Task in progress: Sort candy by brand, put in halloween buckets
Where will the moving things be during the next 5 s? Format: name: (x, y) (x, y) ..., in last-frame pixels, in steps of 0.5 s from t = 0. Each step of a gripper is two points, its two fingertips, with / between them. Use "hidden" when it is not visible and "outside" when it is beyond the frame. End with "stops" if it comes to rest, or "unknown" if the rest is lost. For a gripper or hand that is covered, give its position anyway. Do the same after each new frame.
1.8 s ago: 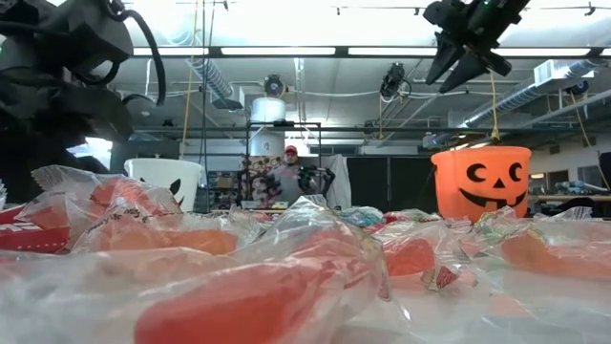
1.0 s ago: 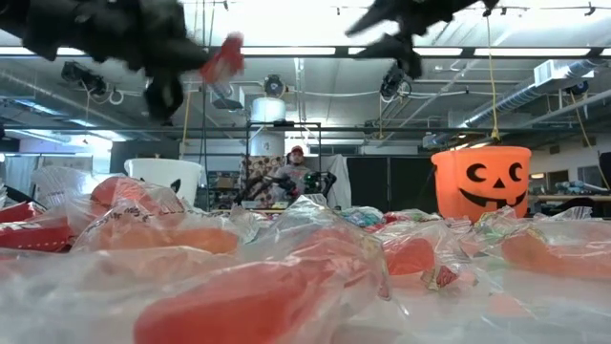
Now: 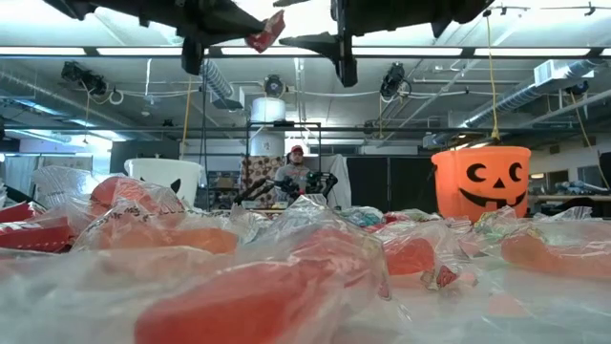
small red candy packet: (266, 32) (346, 69) (420, 104) (457, 128) hidden hidden hidden hidden hidden hidden hidden
red wrapped candy: (390, 225) (390, 225) (390, 225) (390, 225) (390, 225) (390, 225) (390, 225) (383, 184) (395, 127) (446, 137) hidden
robot's left gripper: (266, 29)/(266, 29) (253, 16)/(255, 3) (188, 80)/(192, 67) (197, 68)/(201, 57) (197, 66)/(199, 57) (204, 53)/(205, 43) (200, 59)/(201, 51) (200, 60)/(201, 51) (188, 73)/(190, 68) (179, 27)/(180, 25) (172, 58)/(173, 45)
robot's right gripper: (275, 7)/(281, 41) (309, 54)/(309, 55) (442, 104)/(442, 104) (459, 123)/(471, 124) (419, 78)/(422, 96) (428, 120)/(409, 134) (450, 228)/(420, 225) (403, 200)/(401, 201) (410, 120)/(411, 120) (464, 129)/(465, 129) (461, 129)/(475, 132)

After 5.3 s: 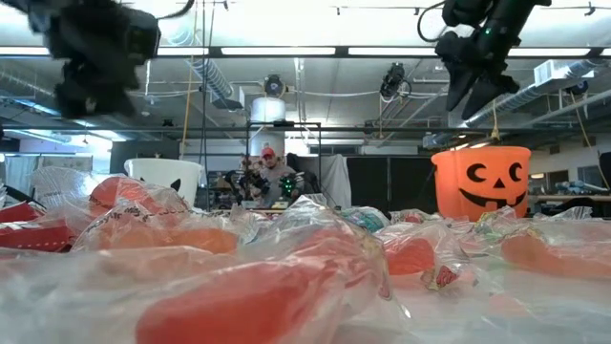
red candy packet: (18, 215) (18, 215) (17, 214) (107, 171) (258, 94) (308, 79) (376, 95) (445, 111) hidden hidden hidden
robot's left gripper: (131, 115)/(134, 90) (69, 186)/(68, 159) (33, 264)/(32, 244) (132, 203)/(133, 200) (262, 99)/(262, 98) (282, 72)/(282, 71) (272, 73)/(273, 62) (198, 105)/(199, 90) (147, 123)/(144, 103) (67, 103)/(9, 69) outside
robot's right gripper: (447, 111)/(463, 119) (445, 106)/(459, 115) (444, 105)/(458, 115) (413, 87)/(426, 104) (328, 45)/(336, 79) (295, 39)/(302, 71) (321, 73)/(322, 75) (449, 105)/(450, 105) (480, 116)/(490, 116) (434, 84)/(451, 95) (429, 71)/(444, 85)

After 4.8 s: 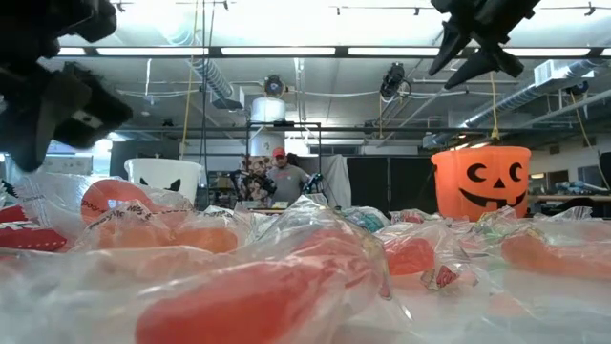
red candy bar with white print: (27, 237) (25, 239) (91, 174) (250, 204) (250, 204) (252, 208) (253, 194) (285, 153) (381, 133) (446, 131) hidden
robot's left gripper: (19, 172)/outside outside (129, 143)/(129, 143) (238, 59)/(238, 58) (243, 63)/(244, 53) (215, 60)/(217, 50) (200, 56)/(202, 47) (198, 60)/(200, 54) (199, 59)/(200, 57) (200, 50)/(201, 48) (207, 35)/(207, 33)
robot's right gripper: (429, 75)/(445, 89) (428, 71)/(442, 84) (412, 57)/(421, 72) (336, 24)/(338, 52) (307, 123)/(301, 142) (243, 181)/(239, 186) (251, 230)/(249, 229) (273, 120)/(273, 121) (384, 134)/(384, 135) (450, 119)/(450, 119) (473, 155)/(481, 156)

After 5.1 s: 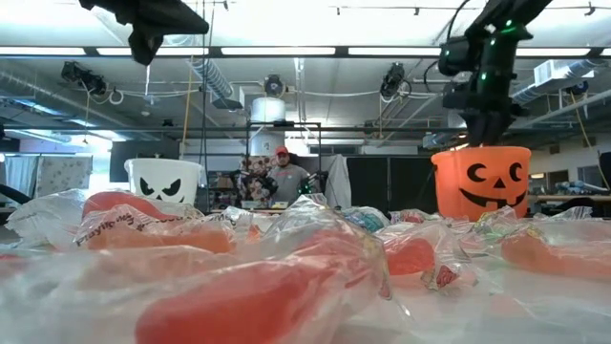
teal candy in clear wrapper: (362, 220) (362, 220) (362, 221) (362, 221) (390, 195) (483, 122) hidden hidden hidden hidden hidden
pale candy in clear wrapper: (416, 219) (416, 219) (416, 219) (416, 219) (426, 218) (467, 214) stops
robot's left gripper: (209, 29)/(209, 29) (205, 32)/(205, 32) (179, 43)/(179, 43) (178, 64)/(177, 63) (182, 72)/(181, 71) (182, 72)/(181, 72) (175, 76)/(174, 76) (174, 80)/(173, 80) stops
robot's right gripper: (473, 151)/(484, 152) (431, 92)/(441, 105) (379, 128)/(382, 140) (367, 208)/(377, 214) (380, 187)/(380, 187) (527, 103)/(528, 103) outside outside (590, 110)/(605, 109) (595, 182)/(609, 179) outside

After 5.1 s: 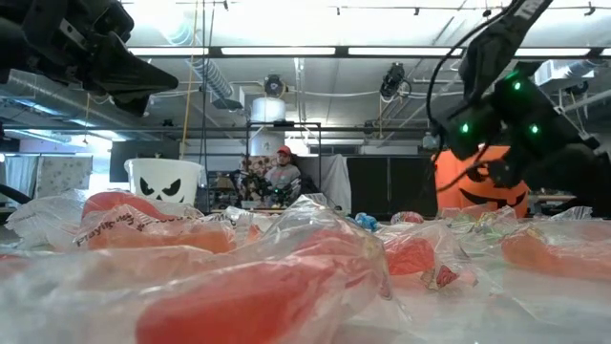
pale candy in clear wrapper: (467, 214) (467, 214) (467, 214) (467, 214) (467, 214) (464, 212) (453, 204) hidden hidden hidden hidden
yellow-green candy in clear wrapper: (479, 226) (479, 226) (479, 226) (479, 226) (479, 226) (479, 226) (479, 226) (479, 226) (479, 226) (479, 226) (486, 193)
robot's left gripper: (176, 82)/(175, 82) (178, 84)/(177, 83) (178, 84)/(177, 84) (178, 84)/(178, 83) (179, 78)/(179, 78) (181, 72)/(180, 71) (183, 76)/(183, 75) (185, 94)/(185, 93) stops
robot's right gripper: outside outside (571, 170)/(571, 170) (538, 69)/(538, 69) (500, 110)/(504, 115) (472, 215)/(466, 215) (481, 183)/(481, 183) outside outside (528, 85)/(530, 102) (459, 202)/(466, 201)

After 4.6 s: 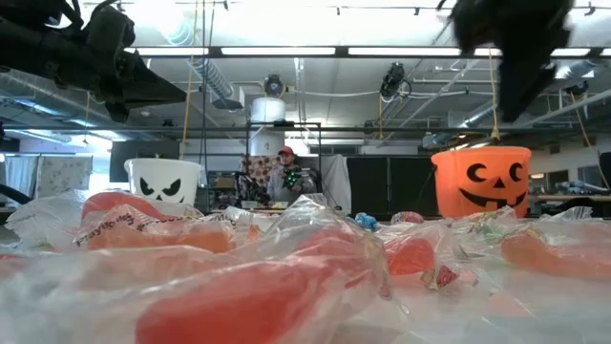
yellow-green candy in clear wrapper: (479, 226) (488, 185) (497, 143) (530, 97) hidden hidden hidden hidden hidden hidden hidden
pink candy in clear wrapper: (527, 228) (527, 228) (527, 228) (527, 228) (527, 228) (527, 228) (527, 228) (526, 222) (523, 197) hidden hidden
robot's left gripper: (186, 97)/(186, 96) (185, 93)/(185, 92) (185, 93)/(185, 92) (184, 91)/(183, 90) (184, 91)/(184, 90) (182, 97)/(182, 96) (179, 105)/(179, 104) stops
robot's right gripper: (501, 113)/(506, 125) (454, 216)/(462, 214) (466, 203)/(467, 204) (600, 56)/(600, 56) outside outside (524, 164)/(520, 165) (519, 239)/(513, 234) (493, 167)/(493, 168) outside outside

